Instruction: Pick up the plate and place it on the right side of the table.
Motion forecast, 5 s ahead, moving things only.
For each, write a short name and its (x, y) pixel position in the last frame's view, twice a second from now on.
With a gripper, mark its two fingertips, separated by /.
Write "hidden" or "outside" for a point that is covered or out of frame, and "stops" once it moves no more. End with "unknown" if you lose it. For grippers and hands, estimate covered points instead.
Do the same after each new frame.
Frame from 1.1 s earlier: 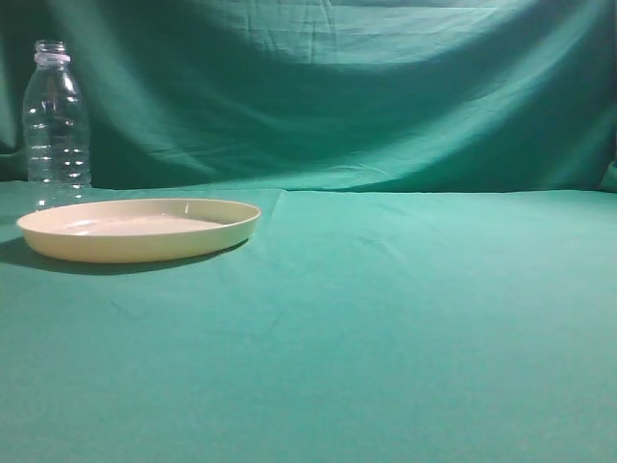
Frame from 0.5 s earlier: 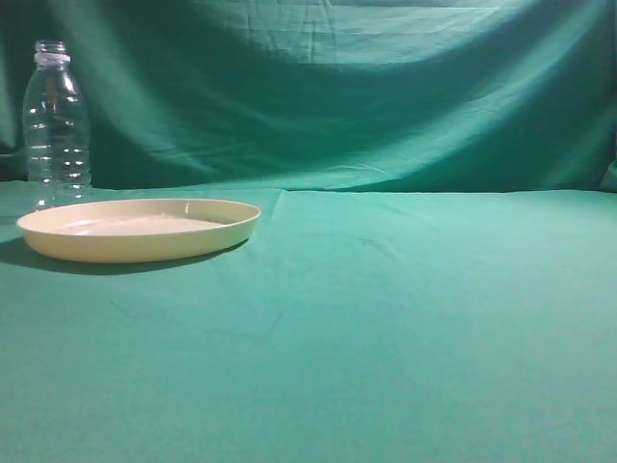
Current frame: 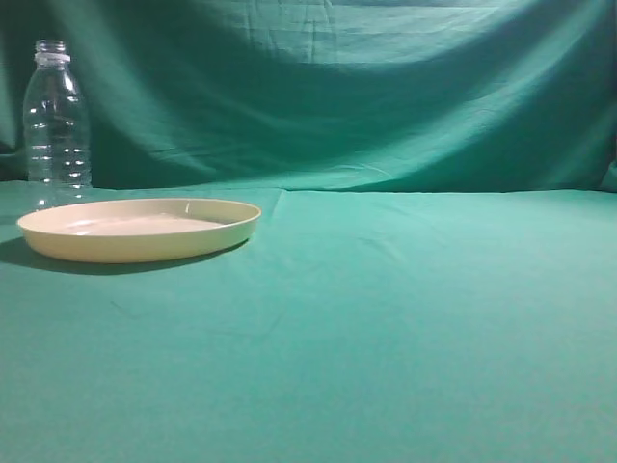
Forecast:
cream round plate: (139, 230) (139, 230) (139, 230) (139, 230) (136, 230) (133, 231) (129, 231) (243, 149) (479, 152) (560, 219) (577, 232)
black robot gripper: outside outside outside (297, 78)/(309, 79) (284, 111)/(297, 112) (262, 163)/(277, 163) (241, 215)/(257, 214) (325, 108)/(336, 104) (529, 87)/(540, 83) outside outside

